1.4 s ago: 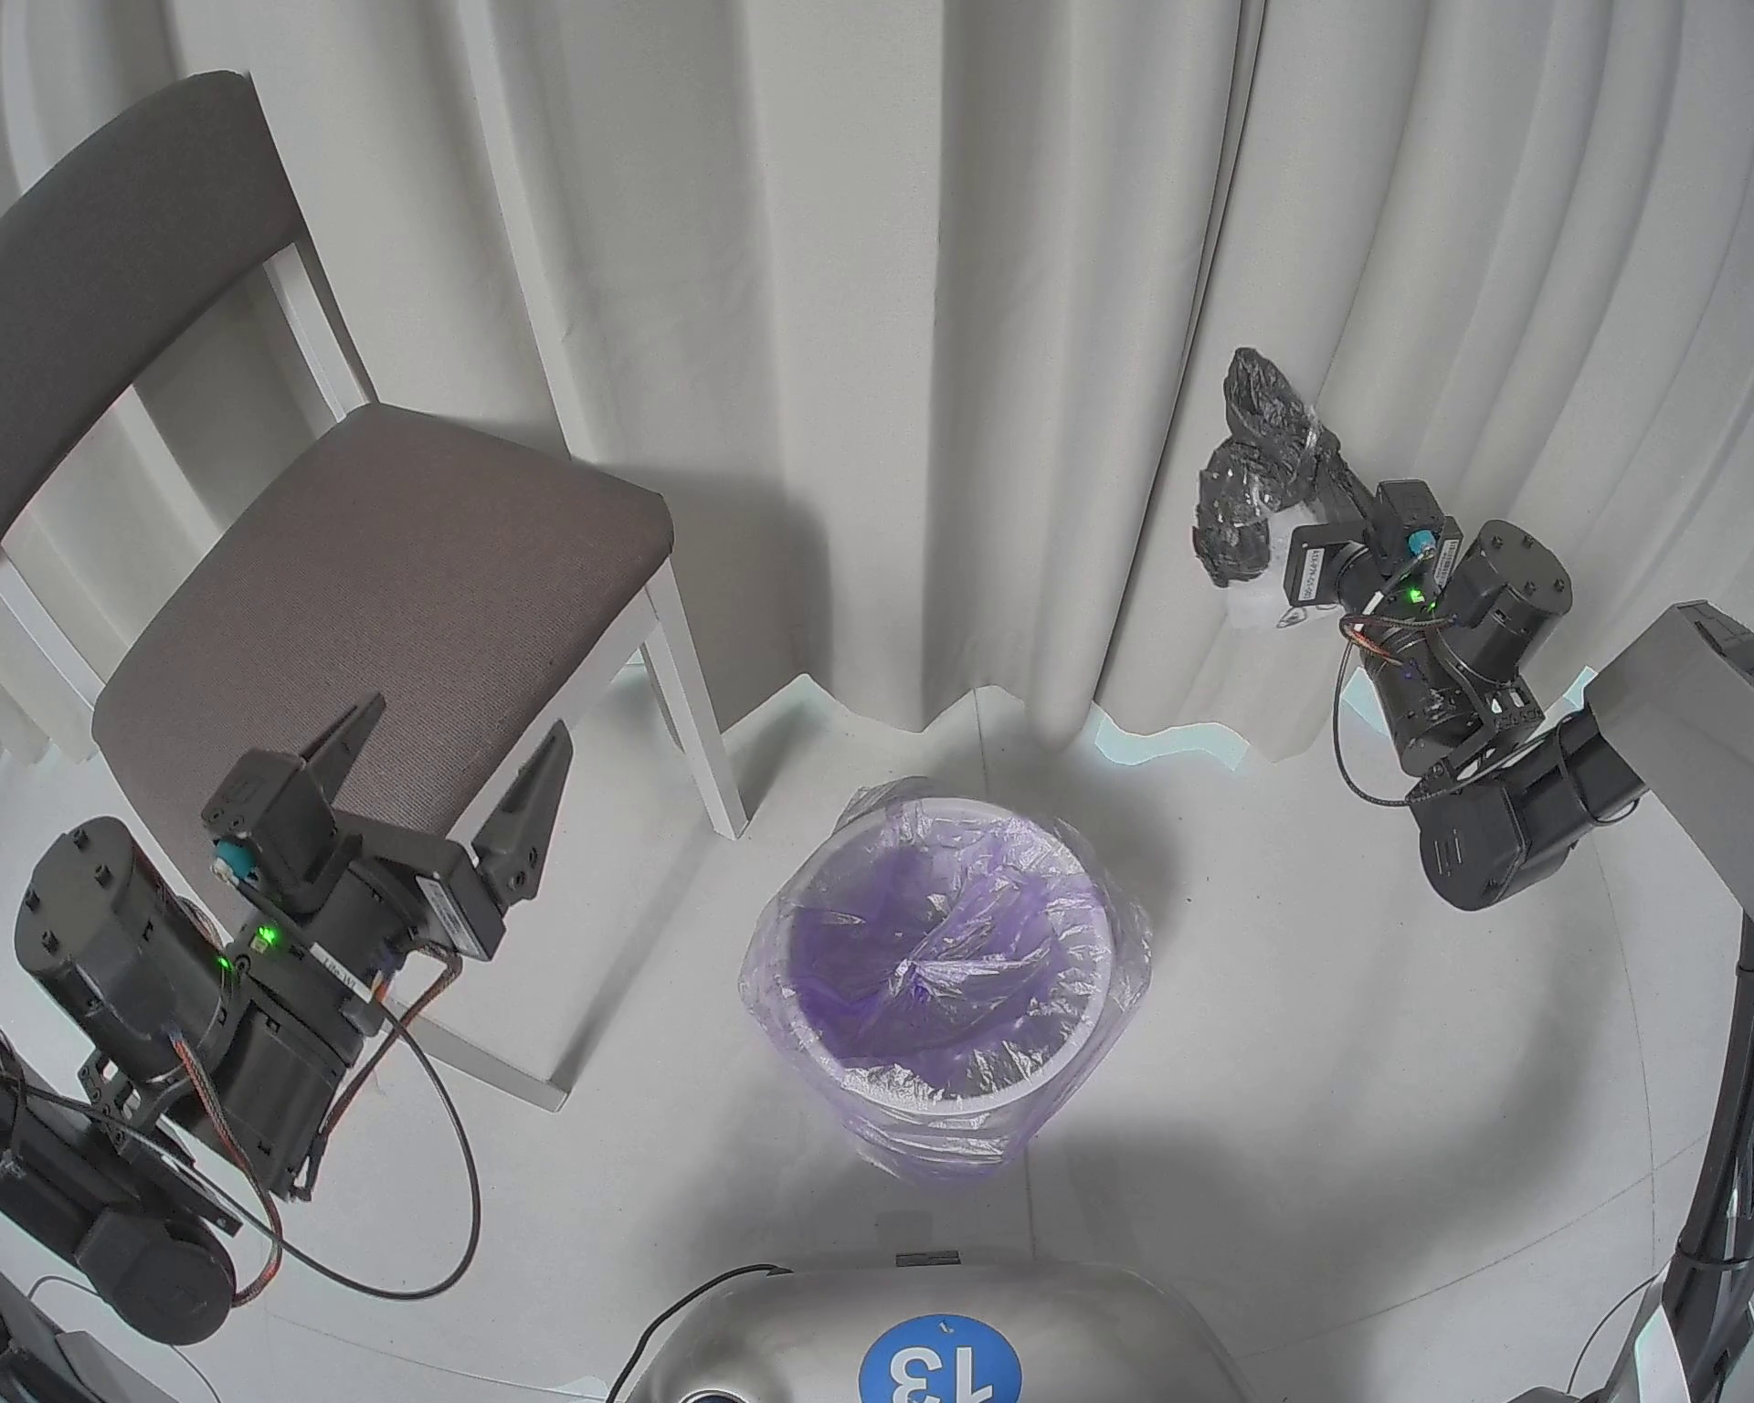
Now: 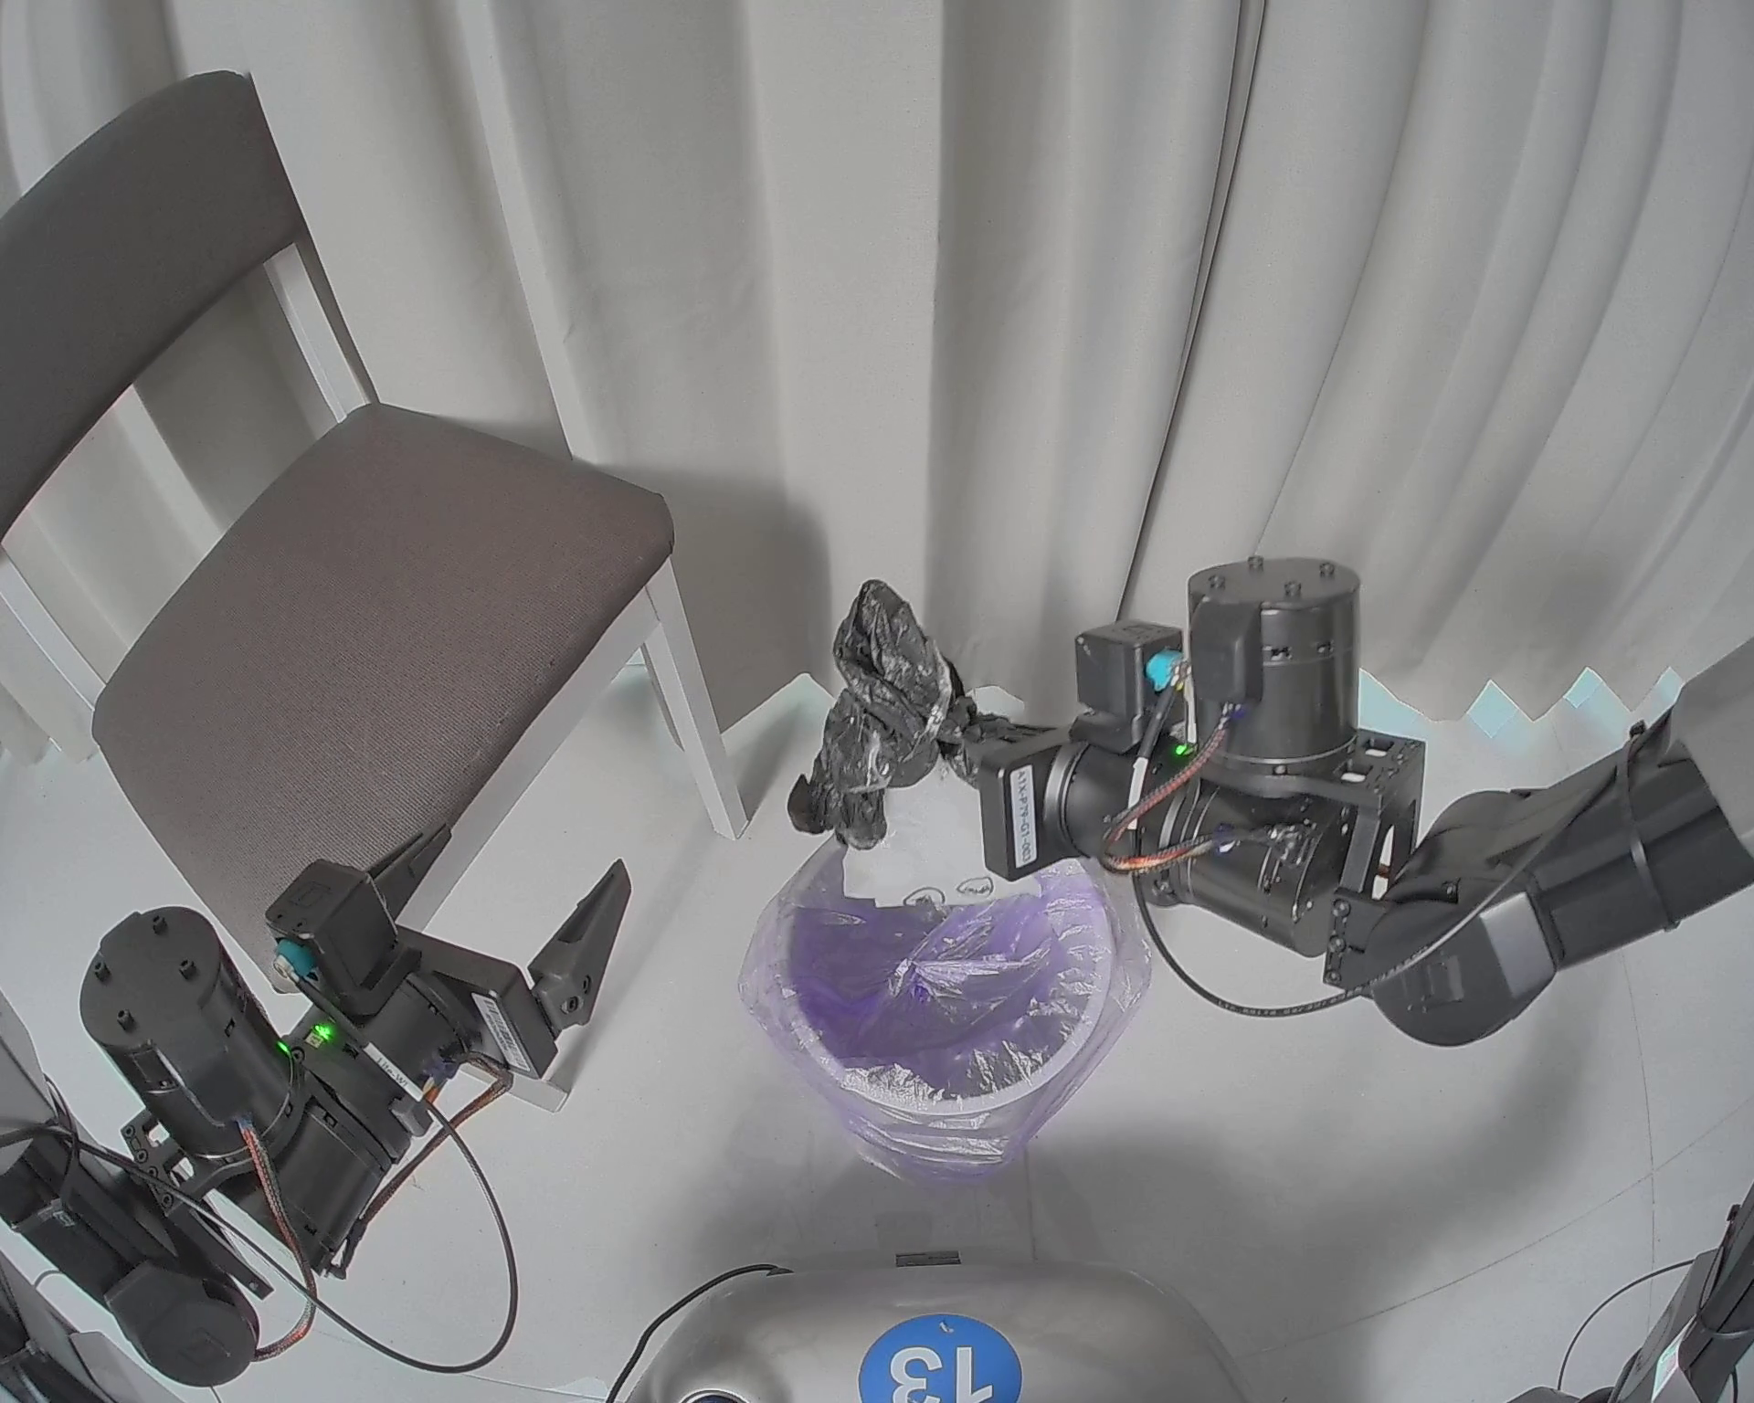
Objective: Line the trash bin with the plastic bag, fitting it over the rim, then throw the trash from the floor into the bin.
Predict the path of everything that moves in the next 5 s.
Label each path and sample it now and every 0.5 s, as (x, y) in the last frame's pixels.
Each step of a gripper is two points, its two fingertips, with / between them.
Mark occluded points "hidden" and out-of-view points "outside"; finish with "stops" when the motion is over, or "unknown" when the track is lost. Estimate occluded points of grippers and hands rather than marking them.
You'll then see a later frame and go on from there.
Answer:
crumpled black plastic: (877, 712) (856, 796) (835, 879) (828, 929) (870, 922) (922, 929) (917, 954) (901, 954) (886, 954) (896, 899) (875, 916)
white printed wrapper: (932, 830) (915, 891) (898, 953) (890, 993) (917, 992) (956, 997) (960, 1017) (950, 1017) (939, 1017) (956, 956) (937, 974)
robot's left gripper: (454, 841)/(624, 887) (473, 865)/(642, 914) (471, 860)/(640, 908) (476, 859)/(647, 910) (484, 861)/(660, 921) (489, 869)/(663, 927) (488, 869)/(662, 927) stops
robot's right gripper: (967, 748)/(975, 746) (937, 837)/(944, 834) (905, 891)/(912, 888) (890, 934)/(897, 932) (945, 909)/(951, 909) (1008, 933)/(1013, 934) (952, 961)/(958, 958) (949, 970)/(954, 968) (946, 944)/(951, 942) (963, 877)/(970, 874) (942, 895)/(948, 892)

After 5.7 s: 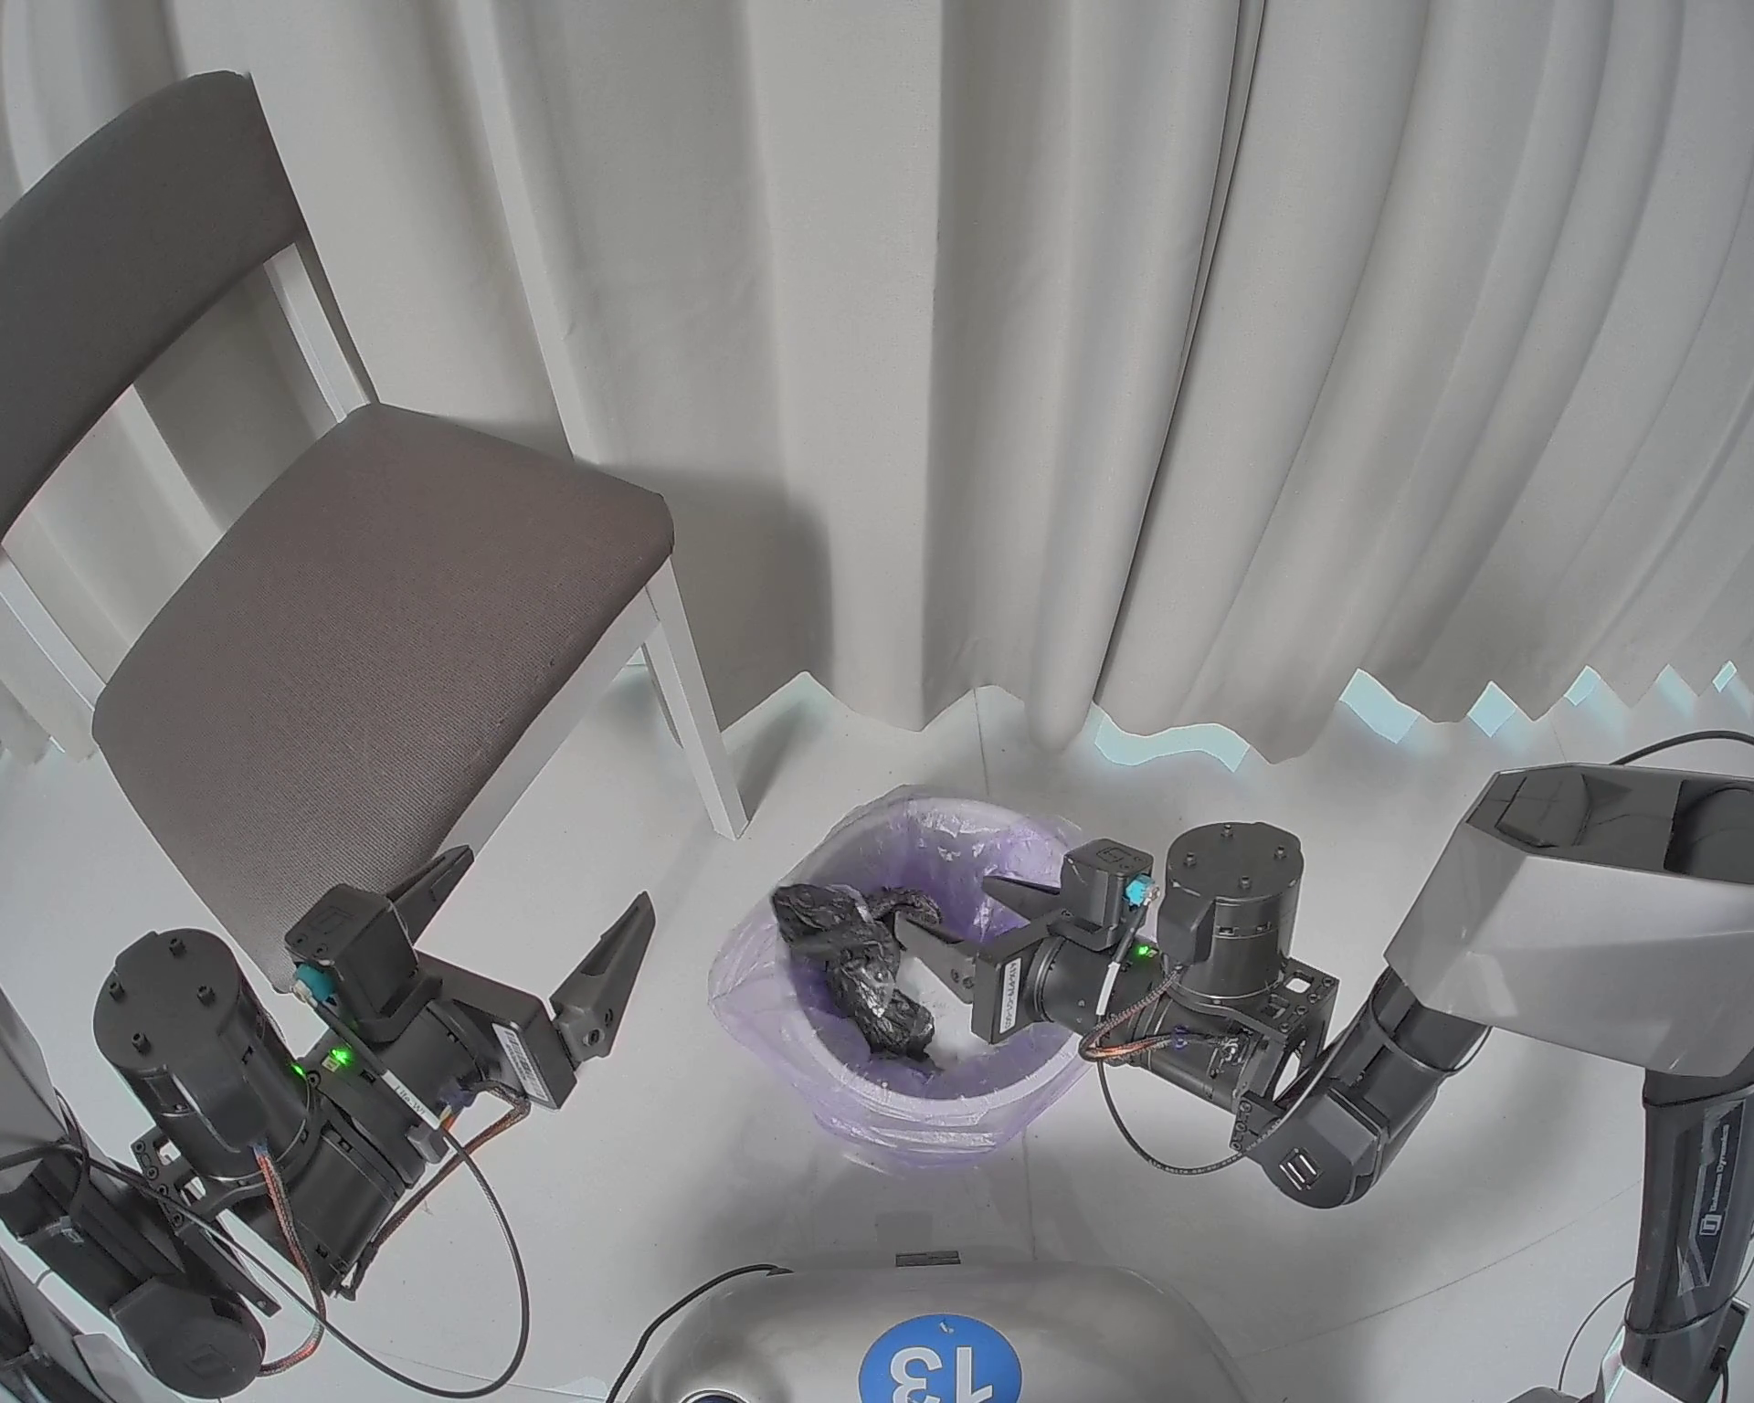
purple plastic bin liner: (926, 978) (935, 967) (940, 966) (944, 965) (946, 965) (949, 965) stops
robot's left gripper: (475, 863)/(647, 917) (488, 910)/(657, 972) (633, 999)/(781, 1021) (651, 1005)/(775, 989) (681, 973)/(793, 949) (742, 954)/(748, 953) (738, 964)/(744, 963) (763, 988)/(769, 989) (758, 975)/(763, 976) stops
robot's right gripper: (892, 921)/(991, 882) (935, 978)/(1053, 902) (1098, 970)/(1219, 916) (1139, 916)/(1261, 892) (1161, 909)/(1281, 889) (1175, 919)/(1291, 899) (1183, 921)/(1292, 903) (1231, 958)/(1323, 927) (1198, 967)/(1279, 906) (1164, 999)/(1224, 915) (1136, 962)/(1150, 940)

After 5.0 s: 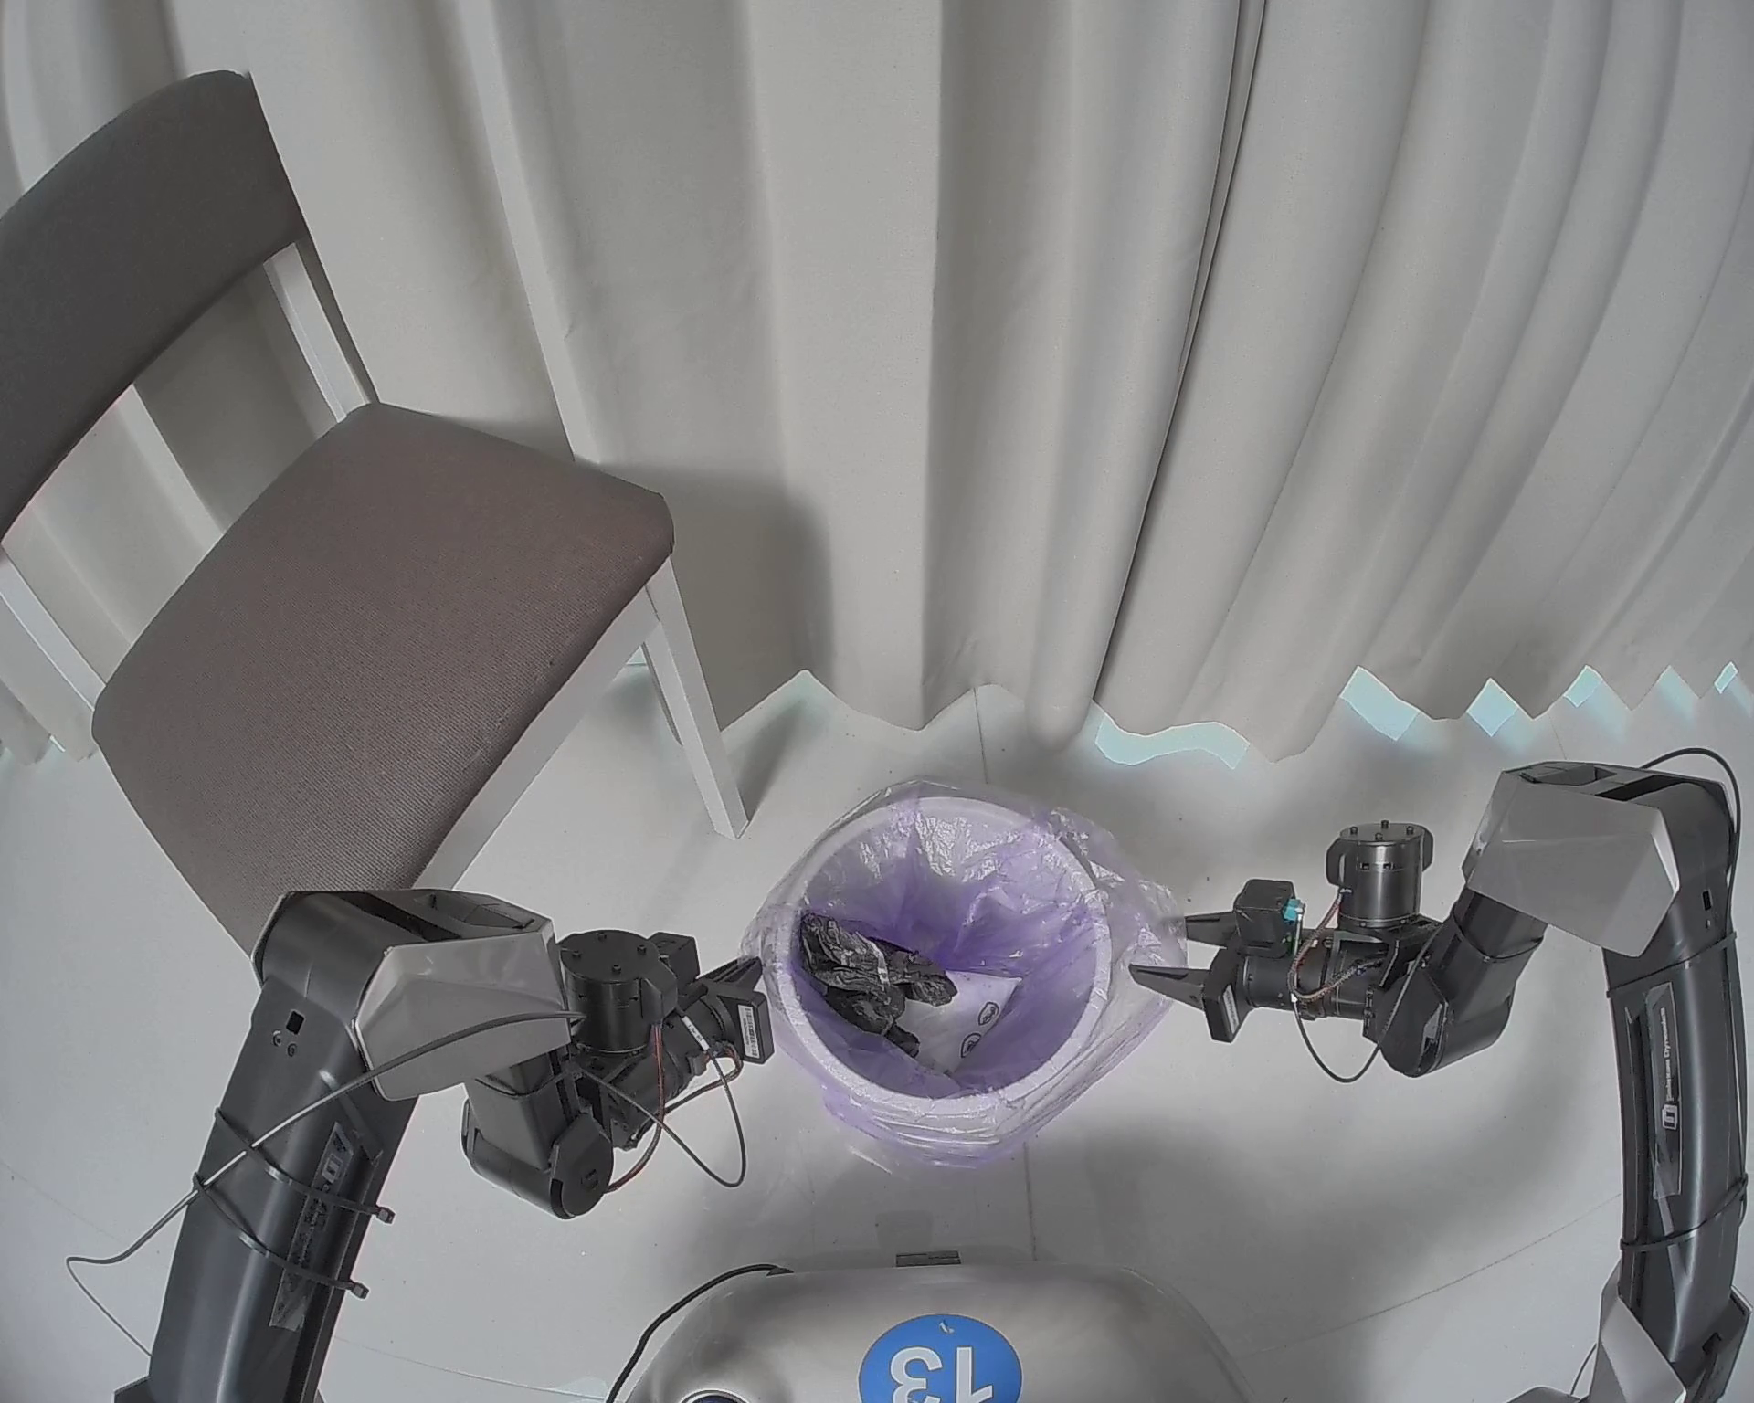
robot's left gripper: (756, 965)/(761, 966) (747, 971)/(752, 973) (753, 959)/(758, 961) (736, 977)/(752, 984) (663, 981)/(767, 1035) (600, 1003)/(708, 1063) (624, 980)/(742, 1042) (689, 873)/(827, 947) (630, 692)/(803, 746) (473, 550)/(648, 588) (235, 510)/(391, 523)
robot's right gripper: (1136, 962)/(1150, 940) (1113, 936)/(1115, 932) (1100, 942)/(1102, 939) (1092, 1010)/(1142, 932) (1127, 1011)/(1178, 929) (1158, 1007)/(1213, 917) (1210, 964)/(1275, 871) (1270, 788)/(1360, 720) (1316, 617)/(1417, 577) (1347, 557)/(1444, 534) (1475, 406)/(1564, 408)

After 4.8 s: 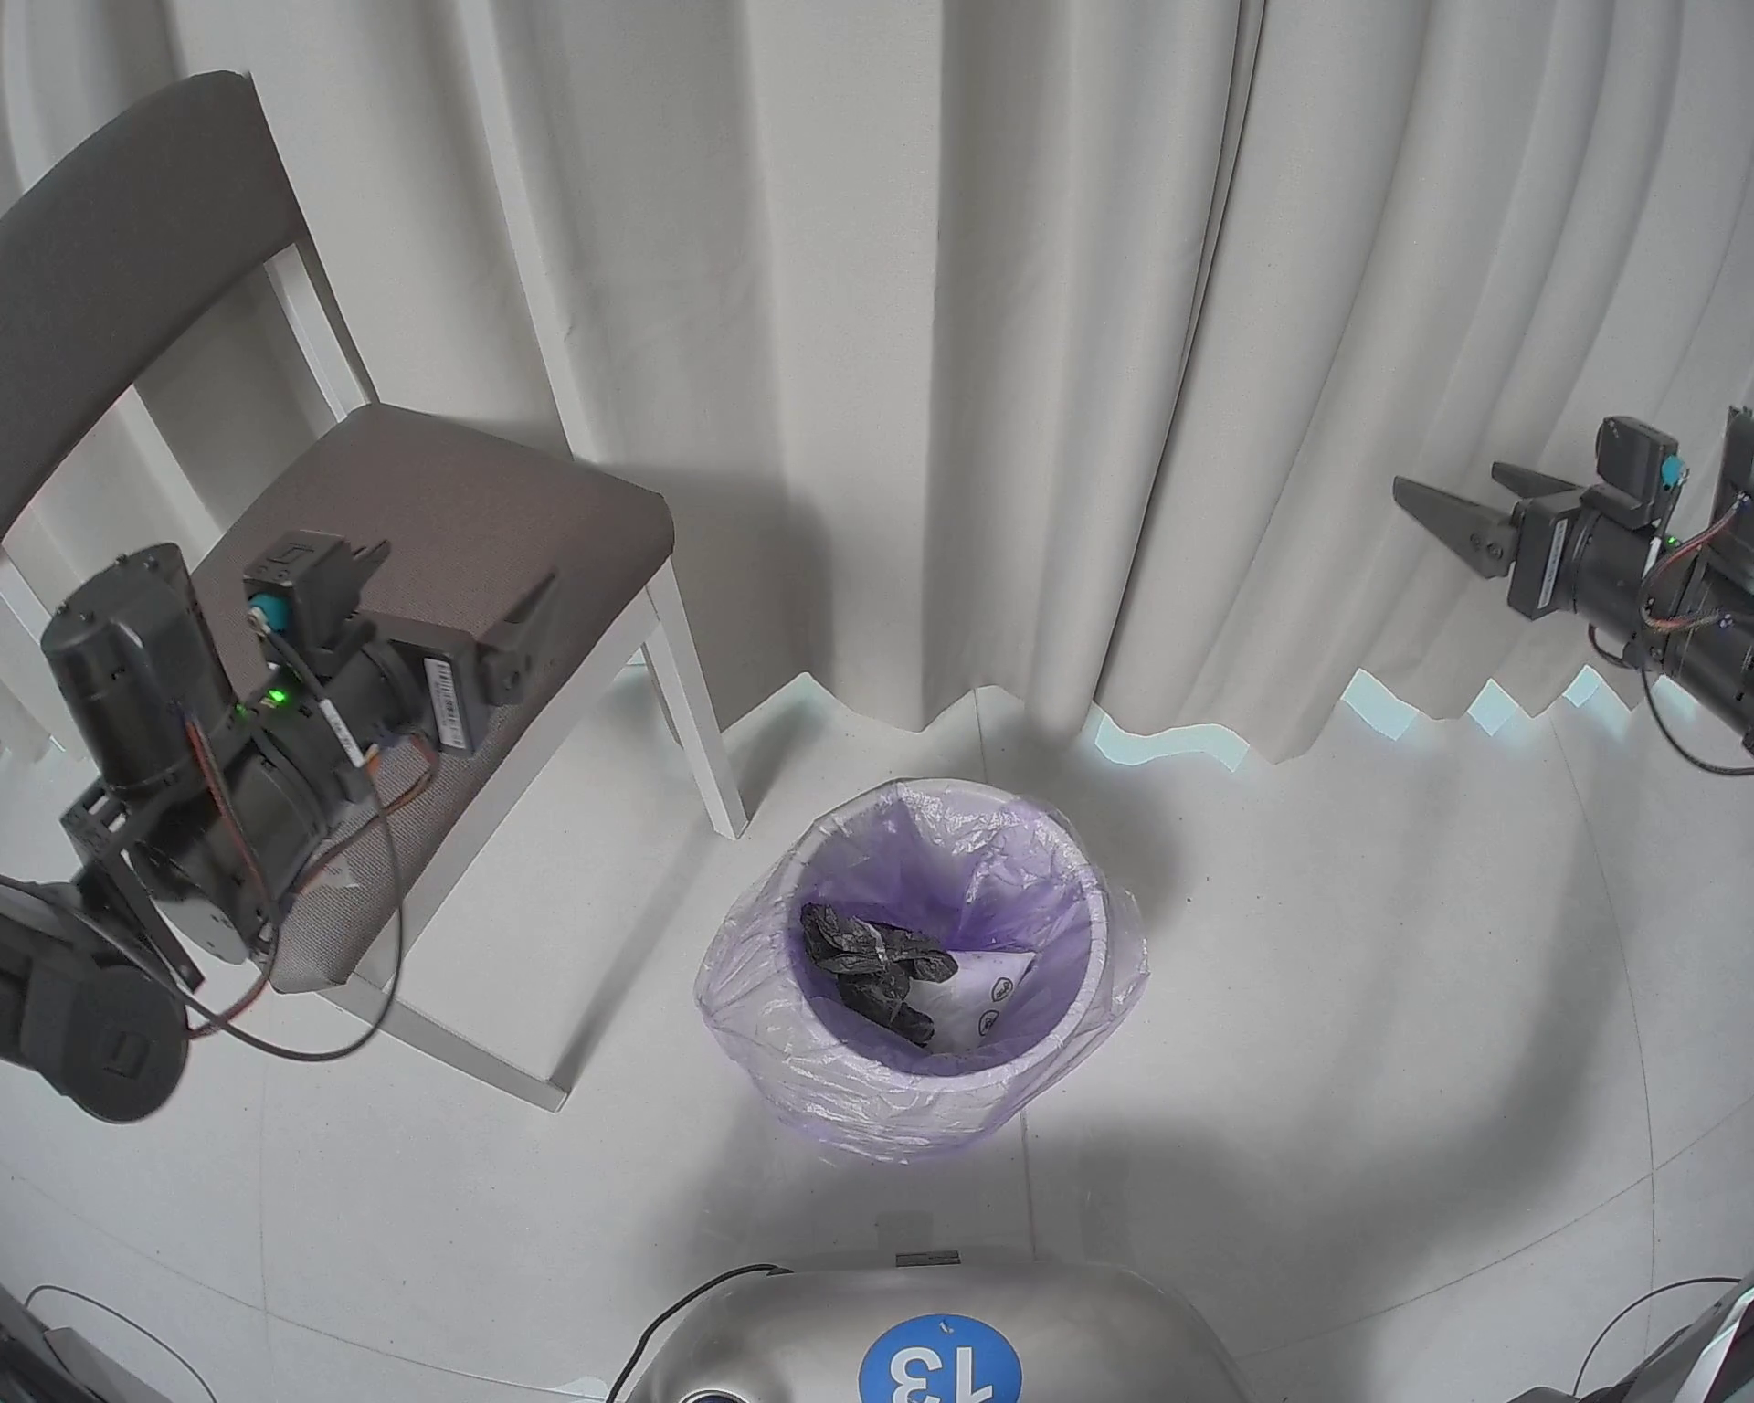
robot's left gripper: (358, 552)/(521, 584) (86, 513)/(228, 515) outside outside outside outside outside outside outside outside outside/(82, 1156)
robot's right gripper: (1421, 464)/(1514, 456) (1577, 319)/(1652, 343) outside outside outside outside outside outside outside outside outside

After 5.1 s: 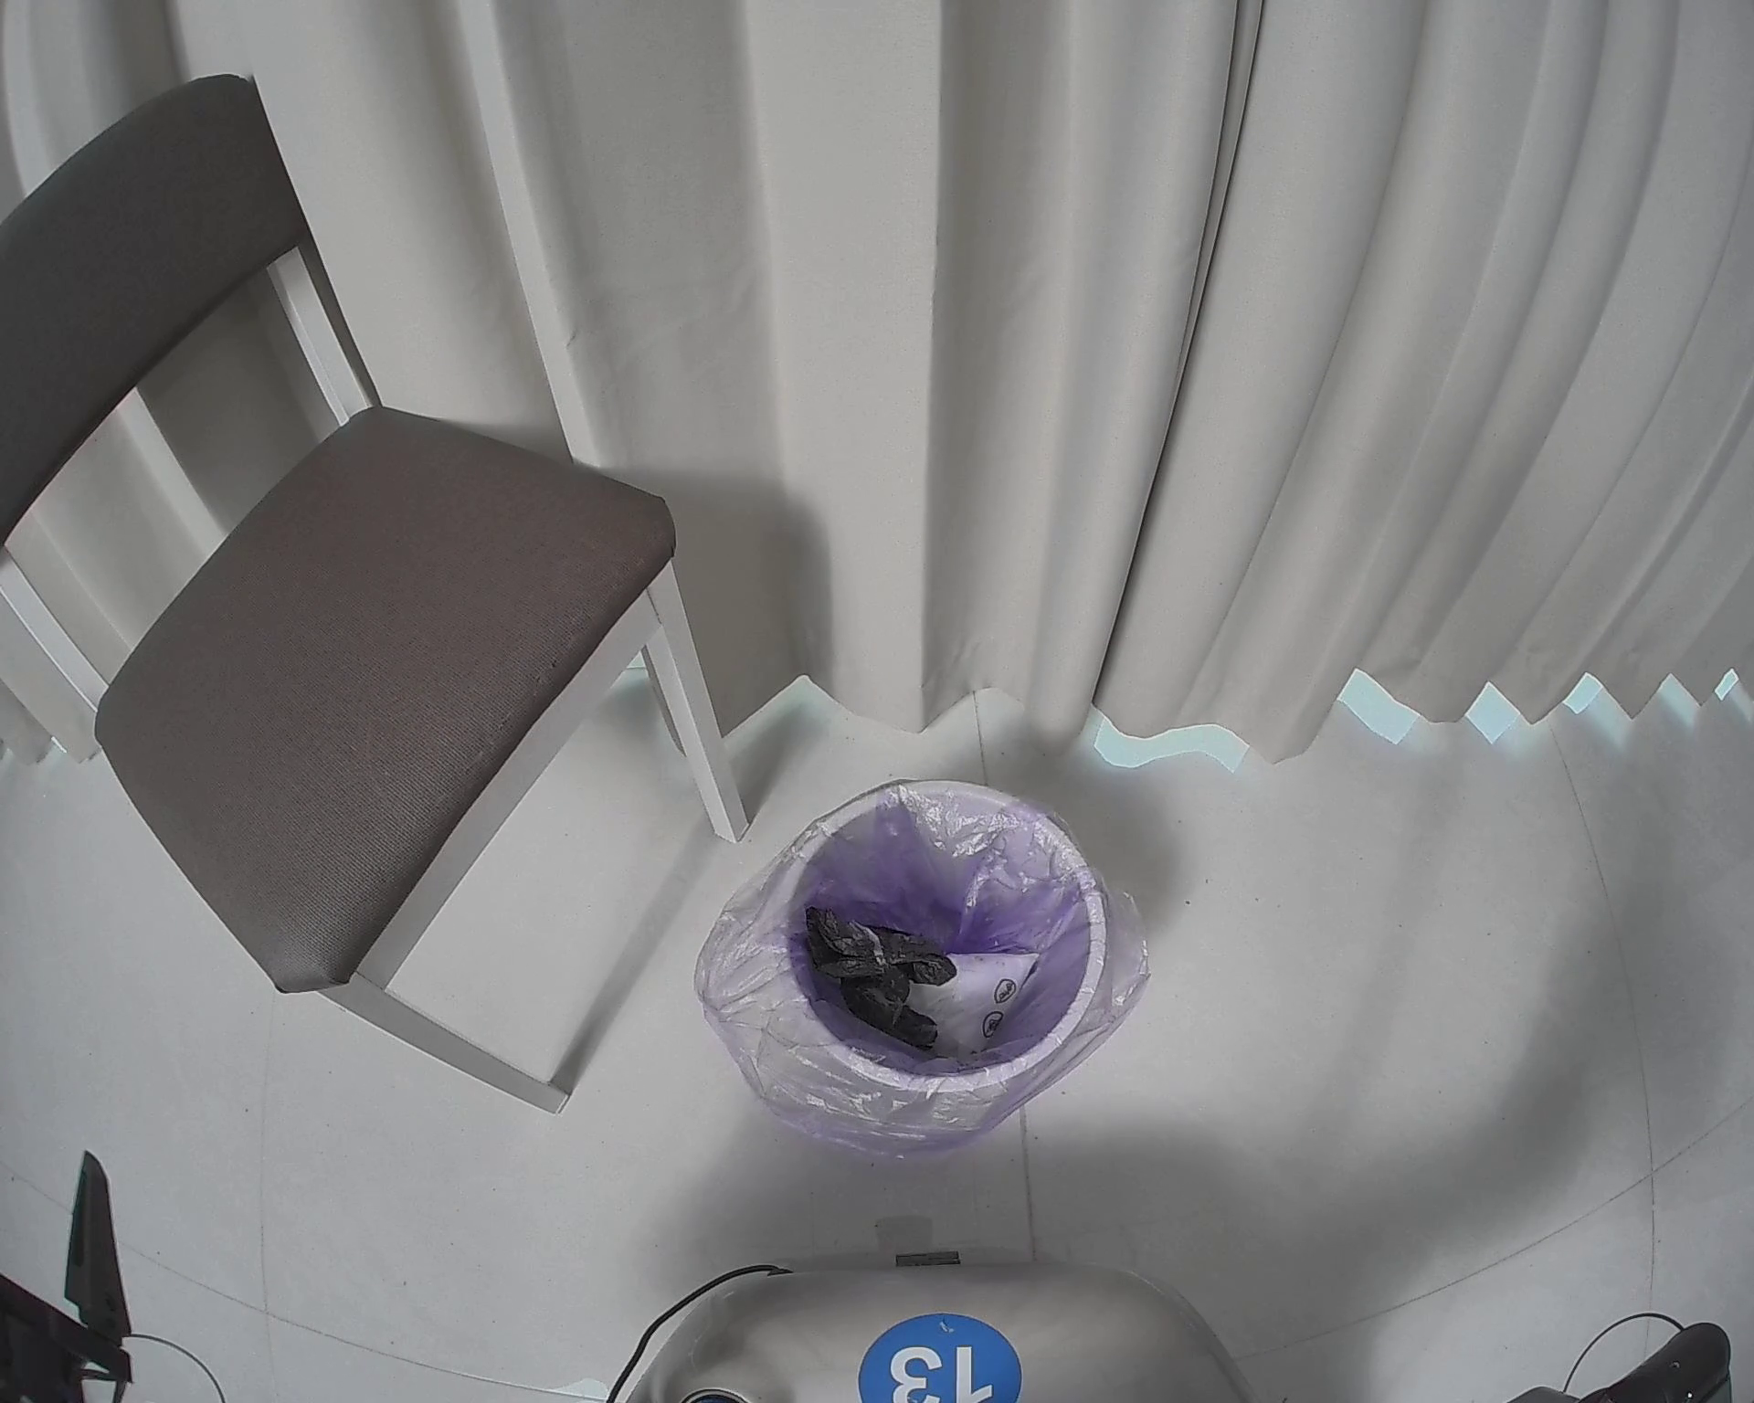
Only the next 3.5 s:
robot's left gripper: (1, 1132)/(117, 1176) (95, 1175)/(224, 1246) stops
robot's right gripper: outside outside (1697, 1172)/outside (1616, 1232)/(1729, 1102) (1639, 1196)/(1743, 1099) (1633, 1200)/(1735, 1113) (1648, 1182)/(1740, 1114) (1646, 1184)/(1739, 1114)

